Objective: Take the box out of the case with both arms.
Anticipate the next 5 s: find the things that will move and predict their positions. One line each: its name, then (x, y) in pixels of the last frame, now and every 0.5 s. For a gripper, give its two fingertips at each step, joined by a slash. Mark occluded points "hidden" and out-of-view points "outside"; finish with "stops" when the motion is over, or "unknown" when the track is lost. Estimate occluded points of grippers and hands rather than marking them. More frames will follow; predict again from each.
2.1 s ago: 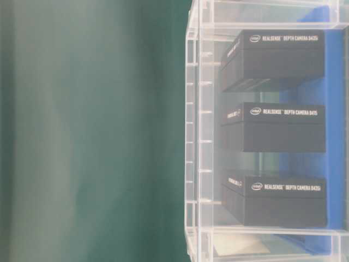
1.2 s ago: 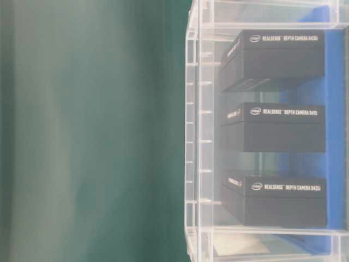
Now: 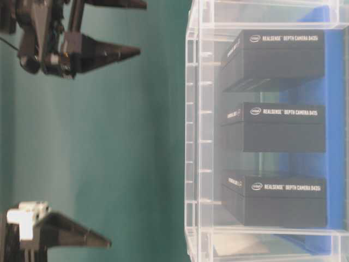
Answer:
left gripper: (110, 244)/(110, 261) (122, 196)/(123, 242) (133, 178)/(134, 228) (136, 174)/(137, 223) (136, 171)/(138, 220) (137, 169)/(139, 218) (137, 169)/(140, 218) (143, 169)/(145, 219) (170, 171)/(172, 220) (196, 172)/(199, 221) (216, 171)/(218, 220)
right gripper: (140, 51)/(146, 5) (145, 79)/(151, 34) (147, 90)/(154, 45) (148, 93)/(155, 47) (147, 93)/(154, 48) (147, 93)/(154, 48) (147, 93)/(154, 48) (151, 93)/(158, 47) (172, 90)/(178, 44) (193, 86)/(197, 41) (209, 86)/(214, 41)

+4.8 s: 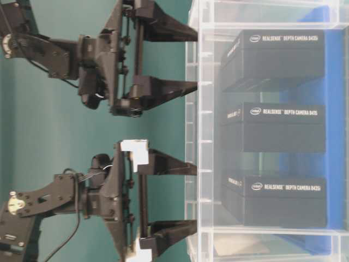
black RealSense D435i box: (271, 61) (271, 64) (271, 66) (271, 68) (270, 67) (268, 68) (266, 67) (231, 59) (165, 57) (109, 54) (79, 51)
black RealSense D435i box: (273, 198) (273, 197) (273, 196) (273, 196) (273, 201) (271, 205) (268, 211) (235, 205) (164, 198) (93, 202) (64, 209)
left gripper: (212, 172)/(214, 222) (222, 170)/(224, 218) (231, 167)/(235, 215) (239, 166)/(243, 214) (240, 174)/(243, 221) (238, 178)/(240, 225) (235, 183)/(236, 230) (204, 175)/(204, 221) (135, 170)/(134, 216) (68, 176)/(64, 224) (42, 184)/(35, 231)
right gripper: (205, 85)/(209, 39) (216, 89)/(220, 44) (227, 94)/(232, 48) (235, 96)/(241, 51) (235, 93)/(240, 48) (234, 92)/(240, 49) (232, 91)/(238, 47) (199, 85)/(203, 42) (140, 84)/(139, 40) (89, 80)/(83, 36) (61, 77)/(52, 32)

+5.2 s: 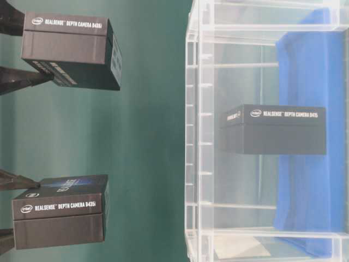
black RealSense D435i box: (72, 50) (71, 52) (71, 53) (70, 54) (70, 54) (66, 50) (57, 42) (38, 29) (18, 3) stops
black RealSense D435i box: (61, 212) (61, 212) (61, 212) (61, 212) (61, 212) (56, 212) (47, 216) (34, 239) (27, 261) stops
left gripper: (39, 186)/(32, 233) (39, 186)/(32, 233) (39, 186)/(32, 234) (39, 186)/(32, 234) (39, 186)/(32, 234) (34, 184)/(26, 235) (23, 184)/(14, 242) (0, 202)/(0, 261) (0, 244)/(0, 261) (0, 247)/(0, 261) (0, 247)/(0, 261)
right gripper: (53, 77)/(44, 32) (53, 78)/(44, 33) (52, 79)/(43, 34) (51, 80)/(43, 35) (51, 80)/(43, 35) (47, 78)/(36, 30) (34, 72)/(23, 19) (0, 60)/(0, 0) (0, 32)/(0, 0) stops

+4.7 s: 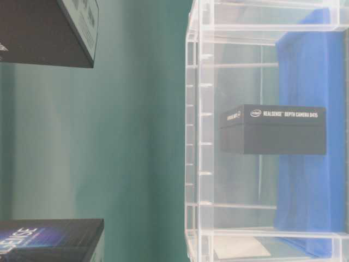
black RealSense D435i box: (18, 2) (18, 2) (22, 2) (22, 2) (33, 2) (89, 3) (254, 12) (348, 17) (348, 25) (348, 0) (348, 0)
black RealSense D435i box: (25, 261) (26, 261) (30, 261) (31, 261) (52, 261) (128, 261) (272, 261) (348, 261) (348, 260) (348, 251) (348, 254)
left gripper: (0, 248)/(0, 261) (0, 247)/(0, 261) (0, 247)/(0, 261) (0, 247)/(0, 261) (11, 248)/(10, 261) (68, 242)/(63, 261) (234, 249)/(232, 261) (346, 238)/(347, 261) (348, 223)/(348, 261) (348, 216)/(348, 261) (318, 207)/(320, 261)
right gripper: (0, 31)/(0, 0) (0, 31)/(0, 0) (0, 31)/(0, 0) (0, 31)/(0, 0) (5, 31)/(4, 0) (34, 30)/(29, 0) (212, 38)/(212, 0) (331, 41)/(336, 0) (334, 51)/(343, 0) (336, 23)/(342, 0) (303, 28)/(310, 0)

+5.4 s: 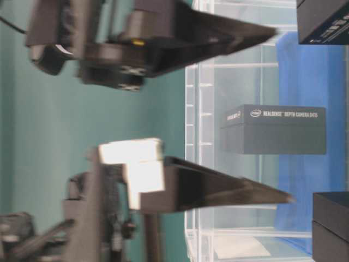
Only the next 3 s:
left gripper: (293, 199)/(297, 261) (181, 196)/(180, 261) (69, 192)/(64, 261) (46, 192)/(40, 261) (44, 212)/(37, 261) (38, 246)/(32, 261) outside
right gripper: (275, 32)/(284, 0) (170, 24)/(173, 0) (65, 16)/(61, 0) (43, 14)/(38, 0) (43, 14)/(38, 0) outside outside

